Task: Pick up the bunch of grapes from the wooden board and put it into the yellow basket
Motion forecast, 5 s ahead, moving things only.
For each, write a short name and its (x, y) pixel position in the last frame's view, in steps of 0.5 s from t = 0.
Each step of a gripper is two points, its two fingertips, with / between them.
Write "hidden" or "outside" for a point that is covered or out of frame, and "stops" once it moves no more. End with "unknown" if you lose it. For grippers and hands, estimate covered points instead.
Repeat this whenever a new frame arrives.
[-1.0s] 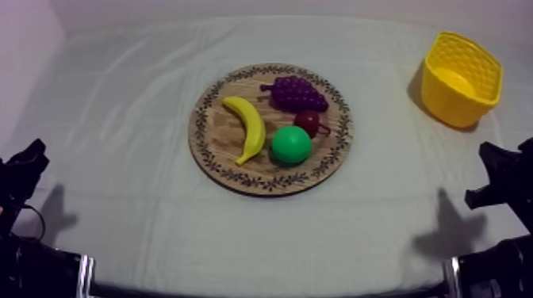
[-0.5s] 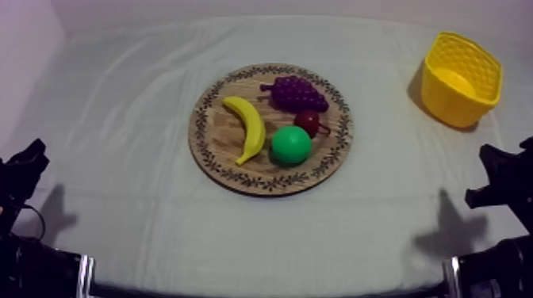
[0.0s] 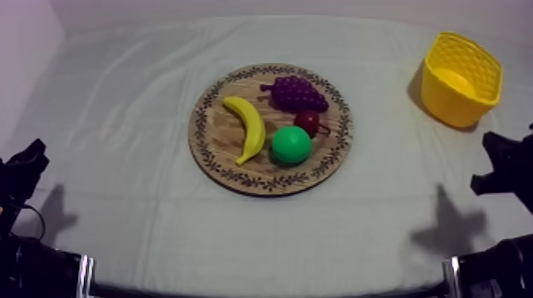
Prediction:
purple grape bunch: (297, 94) (297, 94) (297, 94) (297, 94) (297, 94) (297, 94) (297, 94) (297, 94) (297, 95) (301, 91) (322, 69)
robot's right gripper: (495, 144)/(496, 144) (516, 60)/(516, 60) outside outside outside (337, 28)/(338, 23) (329, 52)/(342, 9) (310, 78)/(324, 39) (301, 103)/(315, 68) (300, 109)/(311, 80) (325, 90)/(335, 64)

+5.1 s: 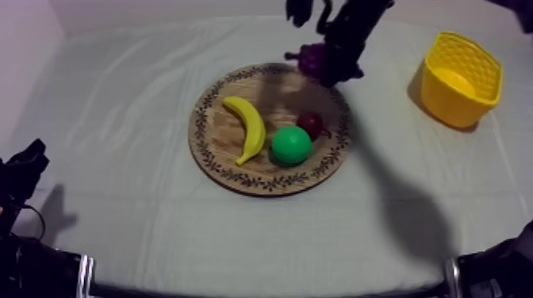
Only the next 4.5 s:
purple grape bunch: (326, 64) (416, 8) (431, 36) (447, 63) (462, 90) stops
robot's right gripper: (336, 80)/(348, 55) (415, 24)/(436, 4) (458, 20)/(484, 13) (450, 45)/(485, 39) (460, 35)/(495, 30) (486, 26)/(501, 23) (522, 48)/(526, 47) (522, 105)/(525, 104) (506, 141)/(509, 140) (496, 157)/(498, 156)

